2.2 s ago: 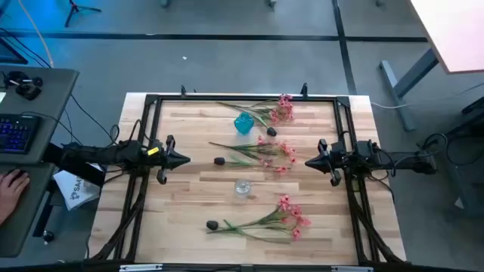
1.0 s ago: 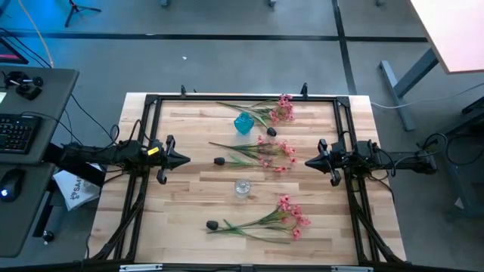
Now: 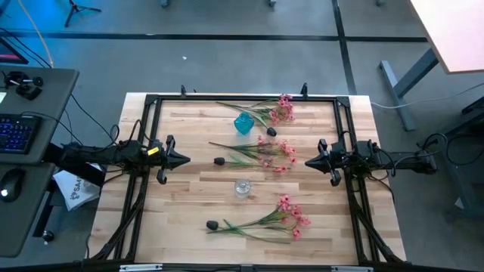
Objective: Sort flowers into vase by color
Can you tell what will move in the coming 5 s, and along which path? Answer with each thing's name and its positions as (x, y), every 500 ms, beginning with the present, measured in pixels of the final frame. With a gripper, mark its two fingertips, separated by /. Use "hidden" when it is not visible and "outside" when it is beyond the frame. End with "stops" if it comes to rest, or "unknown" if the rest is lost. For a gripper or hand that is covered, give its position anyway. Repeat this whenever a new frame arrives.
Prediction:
robot's right gripper: (305, 164)/(305, 164) (305, 164)/(305, 164) (305, 164)/(305, 164) (305, 164)/(305, 164) (305, 164)/(305, 164) (305, 164)/(305, 164) (305, 164)/(305, 164) (306, 163)/(306, 163) (321, 139)/(321, 139) (308, 126)/(308, 125) (265, 122)/(268, 120)

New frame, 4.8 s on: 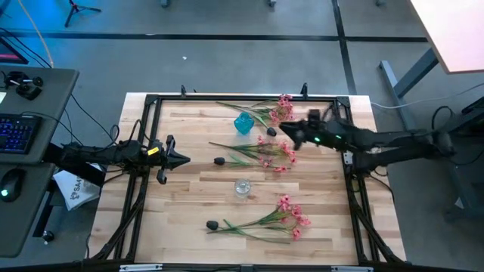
black tulip: (251, 163) (251, 163) (251, 163) (251, 163) (250, 162) (242, 155) (234, 148) (228, 138) (237, 121) (270, 104) (251, 73)
robot's right gripper: (277, 125)/(279, 123) (252, 136)/(254, 132) (247, 166)/(247, 161) (247, 171)/(247, 166) (246, 167)/(245, 161) (246, 168)/(246, 162) (245, 167)/(245, 166) (218, 131)/(218, 131) (234, 129)/(234, 129) (275, 102)/(275, 102) (245, 73)/(245, 73)

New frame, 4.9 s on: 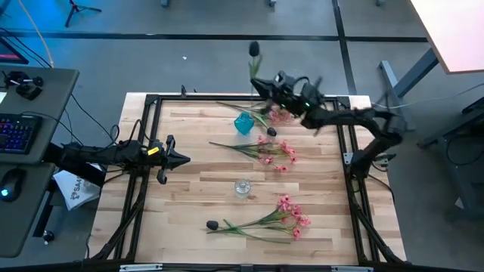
black tulip: (255, 73) (238, 74) (230, 83) (233, 94) (240, 93) (243, 92) stops
robot's right gripper: (250, 78)/(250, 78) (234, 77)/(234, 77) (231, 86)/(232, 86) (235, 97)/(237, 94) (262, 123)/(265, 112) (277, 168)/(274, 159) (277, 204)/(271, 192) (254, 228)/(257, 215) (245, 242)/(245, 228) (247, 245)/(248, 231) (250, 236)/(250, 236)

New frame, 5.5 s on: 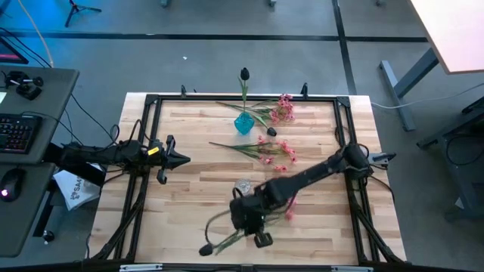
black tulip: (240, 236) (230, 228) (234, 201) (255, 165) (264, 119) (252, 88) (241, 82) (236, 88) (251, 98) (258, 104) (259, 104)
robot's right gripper: (247, 235)/(247, 235) (232, 230)/(232, 230) (248, 203)/(248, 203) (266, 181)/(266, 181) (263, 122)/(263, 122) (247, 89)/(247, 89) (239, 89)/(239, 89) (237, 97)/(237, 97) (245, 103)/(246, 101) (264, 118)/(268, 107) (288, 130)/(292, 120)

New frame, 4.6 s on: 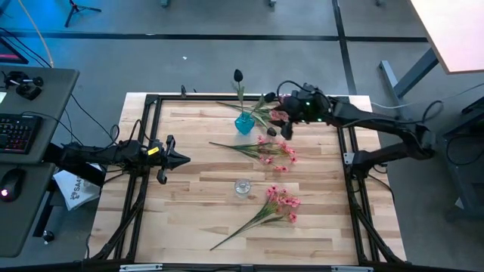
black tulip: (249, 119) (249, 119) (249, 119) (249, 119) (249, 119) (249, 119) (249, 119) (247, 119) (242, 121) (239, 125) (239, 125)
pink flower sprig: (257, 109) (257, 109) (257, 109) (257, 109) (257, 109) (257, 109) (257, 109) (253, 107) (242, 108) (235, 109) (234, 107)
robot's left gripper: (190, 160)/(190, 160) (188, 152)/(188, 152) (179, 126)/(179, 126) (214, 114)/(214, 114) (223, 111)/(223, 111) (226, 99)/(227, 102) (230, 103)/(231, 106) (226, 110)/(226, 110) (208, 126)/(208, 126) (206, 121)/(206, 121) (203, 112)/(205, 115)
robot's right gripper: (270, 122)/(274, 110) (290, 131)/(294, 121) (288, 138)/(293, 130) (294, 148)/(295, 148) (288, 148)/(288, 148) (283, 142)/(283, 142) (282, 139)/(282, 139) stops

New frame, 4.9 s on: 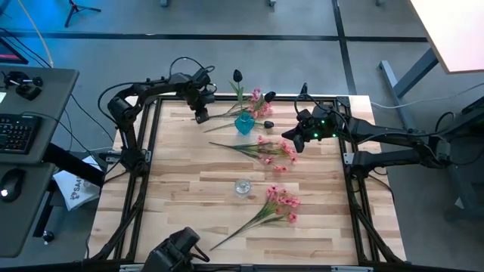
black tulip: (239, 125) (239, 125) (239, 125) (236, 123) (228, 108) (227, 85) (241, 78) (256, 71) (263, 69) (264, 71) (265, 73)
robot's left gripper: (204, 113)/(205, 116) (215, 122)/(216, 128) (219, 122)/(221, 128) (216, 128)/(217, 129) (202, 110)/(202, 110) (198, 91)/(198, 91) (208, 63)/(208, 63) (239, 90)/(239, 90) (246, 97)/(246, 97) (246, 94)/(246, 94) (239, 94)/(240, 97)
robot's right gripper: (282, 136)/(282, 136) (282, 136)/(282, 136) (282, 136)/(282, 136) (282, 136)/(282, 136) (282, 136)/(282, 136) (281, 135)/(281, 135) (279, 105)/(279, 105) (263, 91)/(264, 84) (249, 83)/(252, 73) (255, 75)/(255, 72) (258, 74)/(258, 74)

